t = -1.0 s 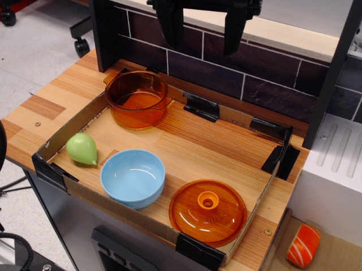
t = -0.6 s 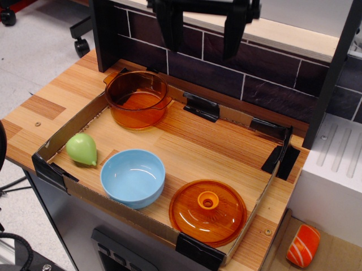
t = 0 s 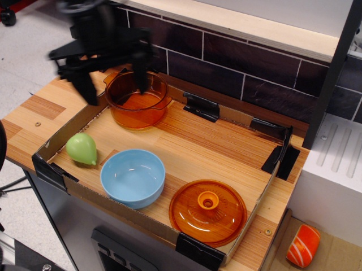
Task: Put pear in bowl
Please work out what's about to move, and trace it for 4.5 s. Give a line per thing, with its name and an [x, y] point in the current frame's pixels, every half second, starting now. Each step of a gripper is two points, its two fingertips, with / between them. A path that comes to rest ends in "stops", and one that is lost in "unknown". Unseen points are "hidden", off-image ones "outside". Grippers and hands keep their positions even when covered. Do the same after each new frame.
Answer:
green toy pear: [82, 149] [82, 149] [82, 149] [83, 151] [83, 152] [87, 144] [92, 129] [113, 152] [120, 176] [119, 177]
black robot gripper: [94, 105]/[143, 93] [63, 122]/[111, 108] [54, 137]/[100, 122] [59, 148]/[101, 135] [65, 159]/[102, 148] [69, 155]/[105, 144] [72, 142]/[110, 128] [95, 166]/[133, 152] [97, 174]/[140, 158] [88, 143]/[136, 125]

